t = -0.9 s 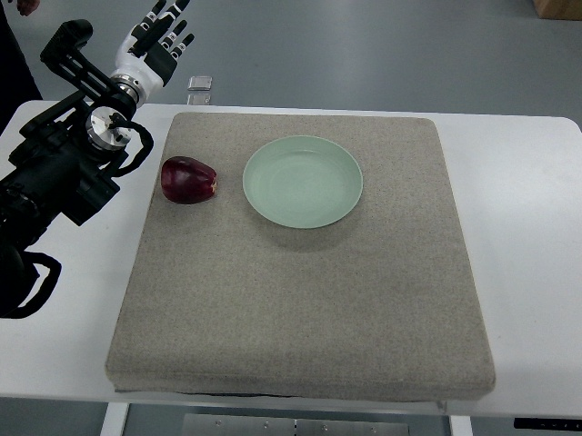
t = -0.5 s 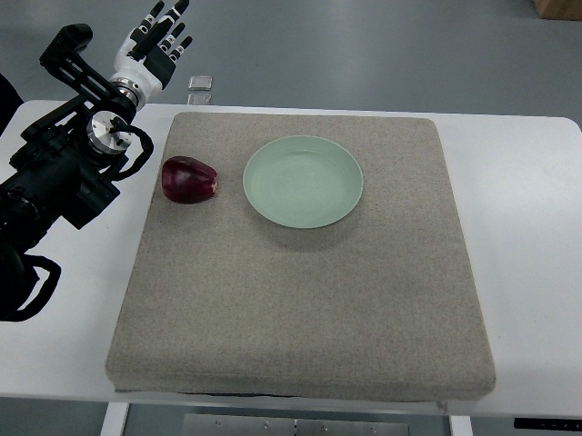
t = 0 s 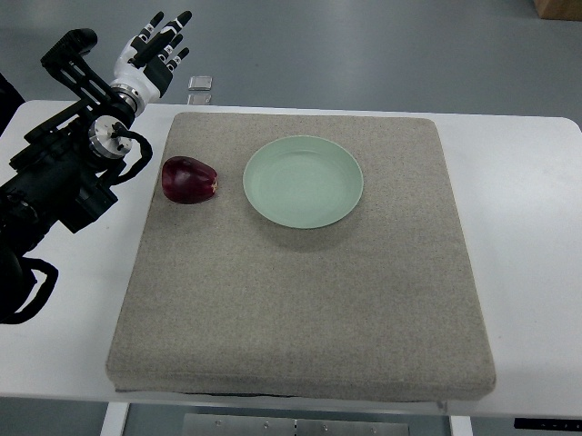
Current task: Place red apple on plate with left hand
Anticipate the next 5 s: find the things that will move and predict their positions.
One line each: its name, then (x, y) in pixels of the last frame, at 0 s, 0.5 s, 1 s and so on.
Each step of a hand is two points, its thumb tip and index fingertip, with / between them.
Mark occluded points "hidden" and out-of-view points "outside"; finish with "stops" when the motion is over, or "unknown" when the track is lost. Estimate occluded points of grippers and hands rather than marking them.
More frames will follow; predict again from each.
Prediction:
red apple: (189, 180) (189, 180) (189, 180) (189, 180) (189, 180) (189, 180) (189, 179) (187, 177) (197, 162) (239, 145) (282, 157)
black and white robot hand: (189, 14)/(161, 14) (236, 70)/(211, 33) (217, 134)/(230, 82) (206, 174)/(240, 126) (193, 198)/(233, 158) (187, 202)/(227, 162) (183, 205)/(223, 166) (179, 204)/(215, 167) (190, 188)/(220, 150) (233, 173)/(262, 132) (275, 186)/(305, 144)

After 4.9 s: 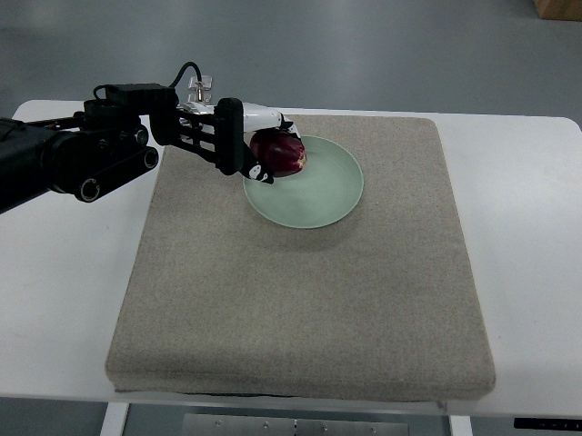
red apple: (277, 153) (295, 168) stops
black and white robot hand: (271, 182)/(301, 140) (287, 197)/(317, 155) (287, 199)/(319, 159) (280, 200)/(318, 152) (264, 182)/(299, 125) (247, 122)/(253, 67) (231, 47)/(198, 1) (217, 32)/(180, 12) (218, 24)/(195, 10) (221, 27)/(204, 13) (223, 27)/(207, 13)

